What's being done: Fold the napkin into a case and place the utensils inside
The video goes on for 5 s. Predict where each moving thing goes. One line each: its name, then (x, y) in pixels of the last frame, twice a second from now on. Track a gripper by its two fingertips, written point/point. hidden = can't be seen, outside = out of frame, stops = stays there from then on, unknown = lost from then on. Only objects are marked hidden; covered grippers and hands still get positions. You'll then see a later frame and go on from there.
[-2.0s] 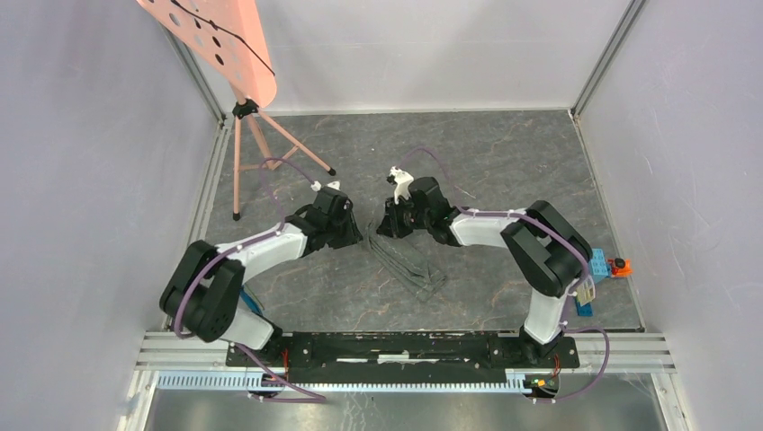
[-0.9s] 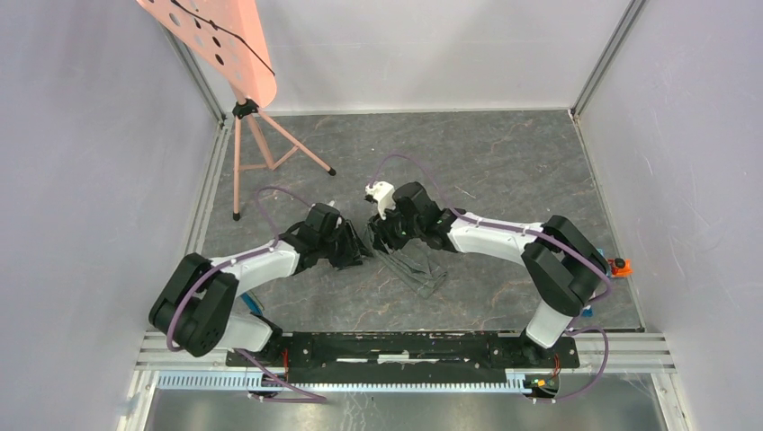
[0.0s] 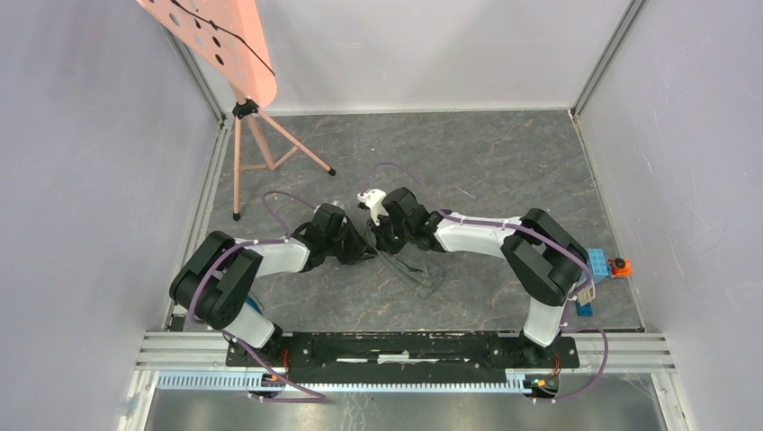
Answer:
robot's left gripper: (374, 253)/(375, 253) (373, 254)/(373, 254) (352, 232)/(353, 232) (363, 227)/(363, 227) (367, 230)/(367, 230) (367, 230)/(367, 230) (368, 230)/(368, 230) (368, 230)/(368, 230) (368, 230)/(368, 230) (368, 230)/(368, 230) (357, 234)/(361, 231)
robot's right gripper: (378, 246)/(378, 246) (378, 252)/(378, 252) (377, 250)/(378, 250) (377, 250)/(377, 250) (378, 254)/(384, 249) (410, 276)/(411, 274) (411, 279)/(417, 274) (392, 266)/(408, 249) (387, 272)/(401, 254) (388, 270)/(400, 256) (395, 262)/(395, 262)

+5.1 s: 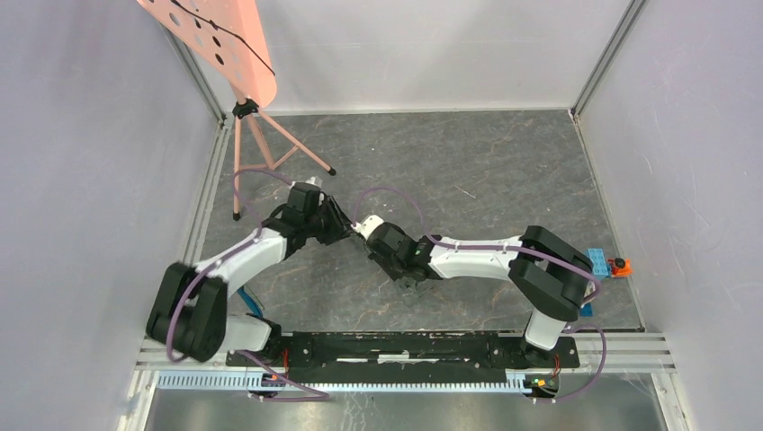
grey cloth napkin: (392, 258) (369, 289) (378, 284) (384, 279) (381, 274) (378, 269) (404, 262) (436, 252) (472, 248) stops
robot's left gripper: (349, 233)/(357, 228) (323, 241)/(334, 236) (340, 254)/(350, 249) (358, 248)/(365, 244) (358, 245)/(365, 242) (353, 236)/(367, 229) (363, 233)/(380, 227) (381, 255)/(396, 253) (480, 282)/(495, 280) (448, 248)/(459, 244) (451, 229)/(459, 227)
robot's right gripper: (390, 265)/(390, 265) (369, 290)/(369, 290) (388, 268)/(394, 267) (391, 287)/(396, 280) (423, 275)/(427, 271) (383, 309)/(394, 297) (426, 251)/(446, 247) (436, 214)/(459, 209) (484, 206)/(510, 207) (476, 254)/(488, 252) (486, 277)/(491, 278)

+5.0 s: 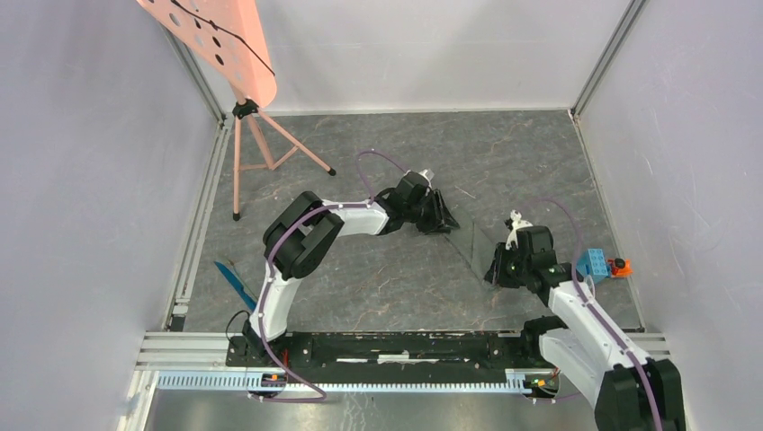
iridescent metal fork: (243, 282) (243, 282) (243, 282) (243, 282) (243, 282) (243, 282) (243, 282) (243, 282) (247, 280) (271, 265) (344, 284)
robot's left gripper: (451, 230)/(459, 227) (455, 221)/(464, 219) (454, 211)/(463, 208) (435, 203)/(455, 202) (281, 249)/(308, 235) (218, 266)/(233, 244) (221, 263)/(235, 244) (226, 256)/(234, 244) (232, 252)/(233, 251) (261, 242)/(261, 242) (327, 253)/(327, 253)
robot's right gripper: (486, 277)/(491, 278) (490, 264)/(497, 265) (496, 268)/(500, 269) (486, 248)/(507, 249) (445, 260)/(463, 246) (440, 261)/(456, 245) (440, 263)/(455, 248) (440, 264)/(454, 249) (440, 263)/(454, 249) (435, 266)/(451, 248) (365, 280)/(378, 258)

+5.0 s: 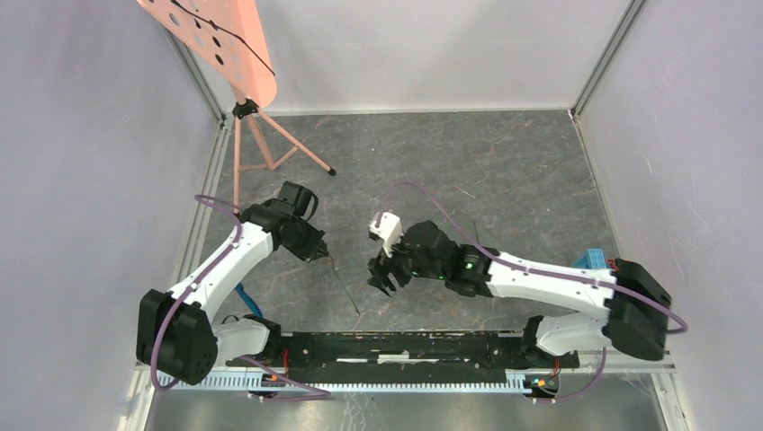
iridescent metal fork: (343, 283) (347, 286) (354, 280) (360, 284) (369, 285) (396, 268) (387, 257) (382, 252) (375, 247) stops
robot's left gripper: (325, 252)/(325, 252) (331, 255)/(331, 255) (338, 249)/(338, 249) (345, 251)/(345, 251) (349, 257)/(349, 257) (344, 242)/(364, 225) (355, 234)/(360, 234) (360, 230)/(360, 230) (350, 222)/(350, 222) stops
robot's right gripper: (369, 280)/(383, 257) (352, 287)/(367, 270) (352, 280)/(368, 261) (355, 277)/(367, 263) (354, 270)/(358, 266) (376, 260)/(376, 260) (368, 250)/(368, 250) (363, 247)/(364, 246) (339, 229)/(353, 214) (355, 238)/(364, 226) (357, 235)/(360, 230)

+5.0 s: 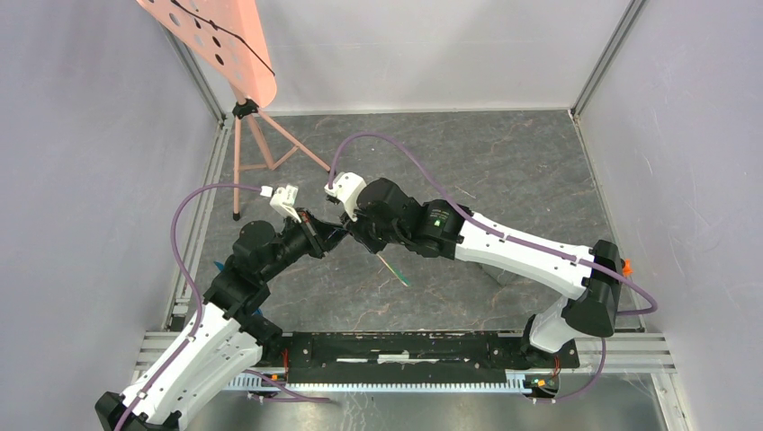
grey cloth napkin: (476, 245) (476, 245) (476, 245) (476, 245) (477, 246) (480, 246) (481, 247) (484, 248) (489, 251) stops
iridescent metal fork: (373, 246) (373, 246) (375, 246) (376, 245) (392, 238) (425, 223) (439, 216) (444, 220) (451, 226) (461, 231) (470, 235)
robot's left gripper: (350, 227)/(350, 227) (350, 227)/(350, 227) (350, 227)/(350, 227) (350, 226)/(350, 226) (348, 226)/(351, 226) (331, 233)/(347, 237) (327, 247)/(343, 253) (327, 248)/(343, 256) (328, 249)/(344, 257) (344, 253)/(358, 259) (370, 254)/(376, 253)
robot's right gripper: (356, 235)/(360, 230) (357, 235)/(361, 229) (360, 240)/(365, 233) (359, 239)/(365, 232) (363, 234)/(363, 234) (420, 211)/(420, 211) (424, 205)/(424, 205) (430, 216)/(430, 216) (440, 221)/(440, 221) (449, 224)/(449, 224) (460, 232)/(460, 232)

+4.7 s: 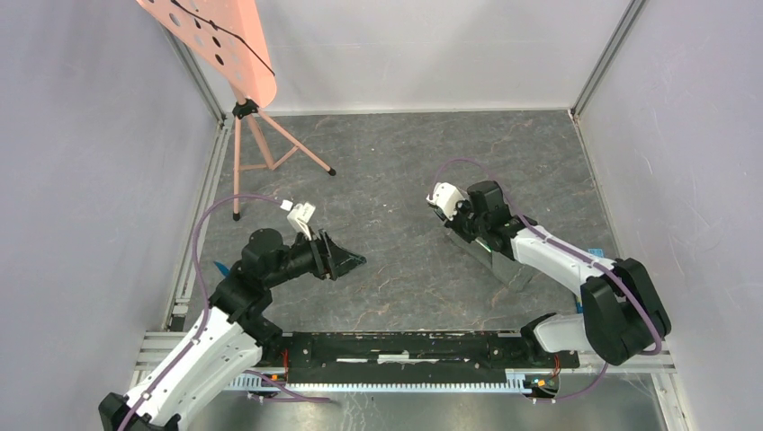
iridescent metal fork: (465, 232) (474, 238) (480, 240) (483, 242) (483, 242) hidden hidden hidden hidden hidden (486, 242)
robot's left gripper: (353, 255)/(365, 258) (386, 250)/(390, 249) (444, 235)/(444, 235) (450, 226)/(450, 226) (453, 230)/(453, 230) (454, 228)/(454, 228) (455, 228)/(455, 228) (455, 228)/(455, 228) (446, 230)/(451, 227) (342, 249)/(367, 236) (247, 295)/(265, 265)
robot's right gripper: (454, 224)/(454, 224) (464, 233)/(464, 233) (468, 236)/(468, 236) (468, 235)/(468, 235) (470, 235)/(470, 235) (475, 237)/(475, 237) (484, 238)/(484, 238) (483, 239)/(487, 233) (474, 228)/(484, 217) (450, 231)/(474, 210) (440, 238)/(464, 214)

